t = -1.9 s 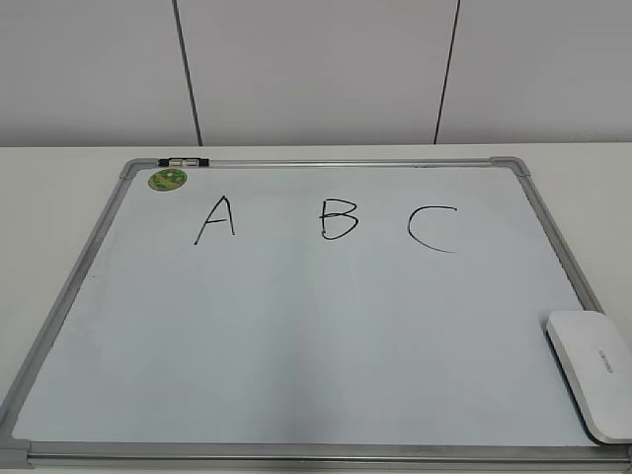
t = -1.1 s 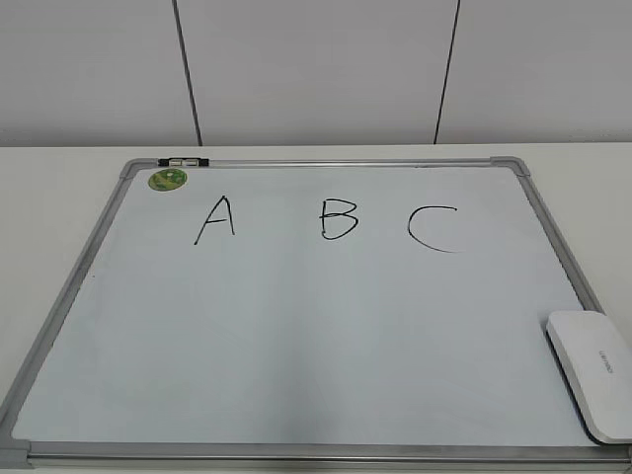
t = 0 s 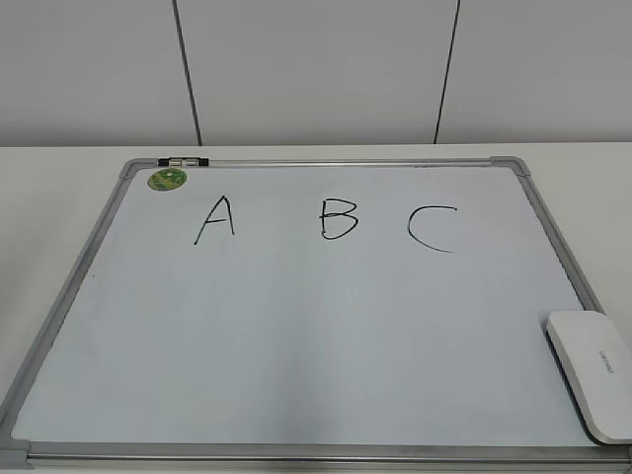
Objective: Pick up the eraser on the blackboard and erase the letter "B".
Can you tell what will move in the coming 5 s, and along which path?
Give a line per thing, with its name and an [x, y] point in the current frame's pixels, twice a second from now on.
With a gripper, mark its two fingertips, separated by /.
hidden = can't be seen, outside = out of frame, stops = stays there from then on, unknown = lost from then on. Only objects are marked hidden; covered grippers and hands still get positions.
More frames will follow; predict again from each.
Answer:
robot's left gripper: outside outside [6, 222]/[58, 225] [41, 239]/[82, 240] [58, 251]/[94, 252] [68, 254]/[101, 255] [78, 270]/[98, 270] [81, 276]/[100, 275] [94, 277]/[96, 277] stops

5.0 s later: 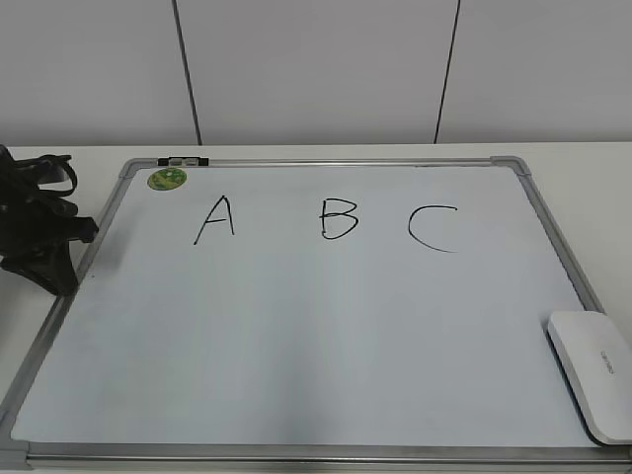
white whiteboard eraser: [597, 375] [597, 375] [597, 375] [597, 375] [597, 375] [597, 375] [597, 375] [597, 375] [597, 375] [597, 375] [609, 330]
robot's right gripper: outside outside outside [606, 360]/outside [577, 371]/outside [568, 385]/outside [567, 386]/outside [573, 386]/[630, 382] [574, 387]/[630, 382] [574, 387]/[630, 382] [585, 342]/outside

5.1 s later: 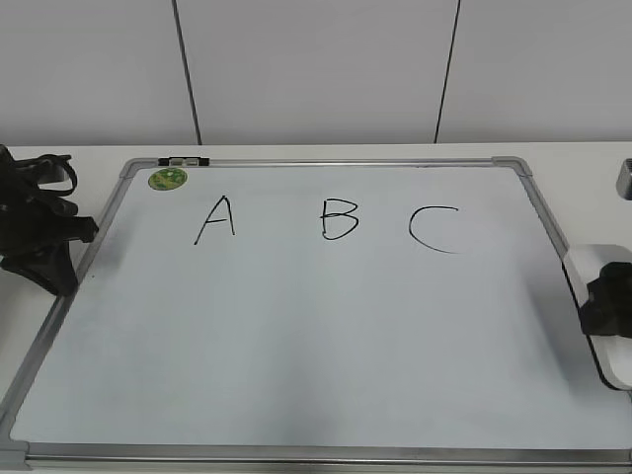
white whiteboard eraser: [613, 315] [573, 231] [458, 189] [413, 197] [368, 204] [360, 212] [357, 207] [364, 200] [350, 204] [305, 224] [314, 222]
robot's right gripper: [590, 327]/outside [566, 233]/[622, 230] [436, 193]/[482, 185] [360, 179]/[401, 172] [334, 200]/[372, 191] [341, 213]/[377, 201] [338, 210]/[372, 197] [342, 206]/[376, 191] [323, 216]/[356, 201] [279, 237]/[313, 218] [291, 233]/[326, 216]

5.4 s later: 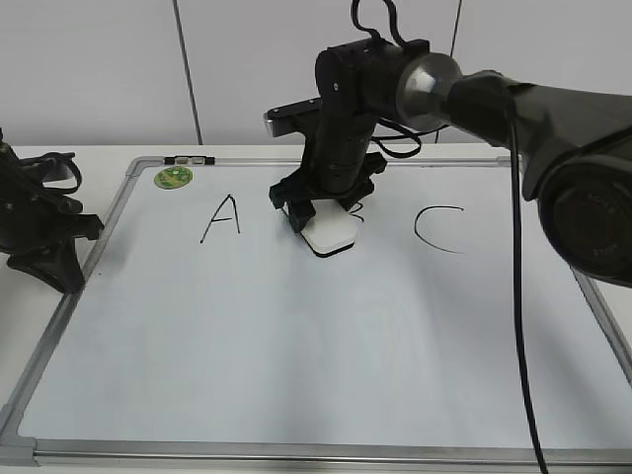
white whiteboard eraser: [320, 221] [327, 219] [343, 213] [369, 205] [383, 202] [359, 211] [343, 207] [354, 160] [439, 118] [505, 181] [540, 237]
robot's right gripper: [306, 228]/[342, 214] [313, 227]/[348, 212] [331, 221]/[367, 208] [358, 213]/[395, 203] [374, 210]/[411, 199] [347, 220]/[382, 205] [319, 227]/[355, 210] [330, 158]/[369, 144] [415, 121]/[459, 110] [488, 182]/[535, 173] [530, 265]/[578, 263]

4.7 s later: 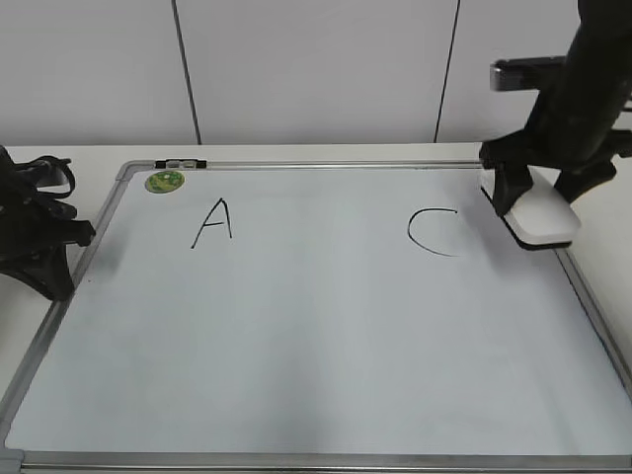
white whiteboard eraser: [529, 203] [546, 255] [547, 263] stops
robot's left gripper: [89, 283]/[90, 283] [89, 283]/[90, 283] [90, 283]/[90, 283] [90, 283]/[90, 283] [86, 283]/[93, 282] [67, 250]/[95, 249] [1, 172]/[41, 172] outside outside outside outside
robot's right gripper: [504, 210]/[552, 204] [528, 269]/[576, 270] [522, 262]/[569, 262] [519, 264]/[570, 263] [522, 258]/[574, 256] [539, 217]/[594, 215] [600, 139]/outside outside outside outside outside

